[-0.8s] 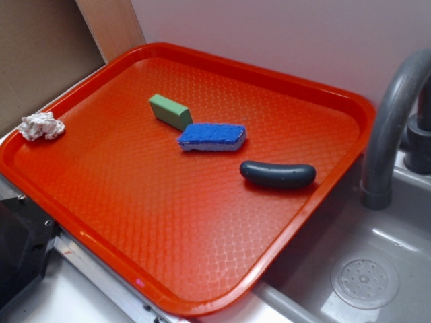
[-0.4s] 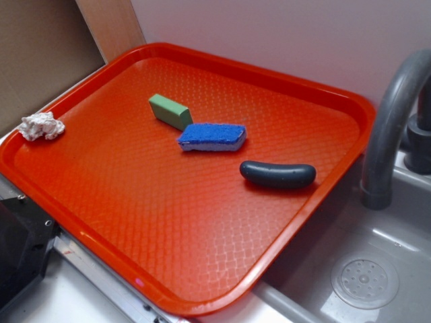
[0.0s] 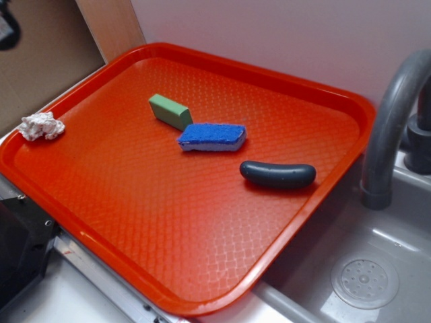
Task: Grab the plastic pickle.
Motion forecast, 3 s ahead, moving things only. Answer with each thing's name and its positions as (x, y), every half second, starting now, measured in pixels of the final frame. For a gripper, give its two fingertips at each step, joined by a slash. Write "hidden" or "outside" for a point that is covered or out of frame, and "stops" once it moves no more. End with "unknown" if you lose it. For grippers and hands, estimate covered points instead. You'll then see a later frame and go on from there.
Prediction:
dark green plastic pickle: (277, 175) (277, 175) (278, 175) (278, 174) (281, 177) (235, 129) (112, 29)
robot's right gripper: (11, 8)/(21, 34) (167, 62)/(160, 102) (269, 141)/(258, 189) (286, 175)/(274, 225) (291, 187)/(281, 224) (256, 142)/(253, 178) (112, 30)/(128, 56)

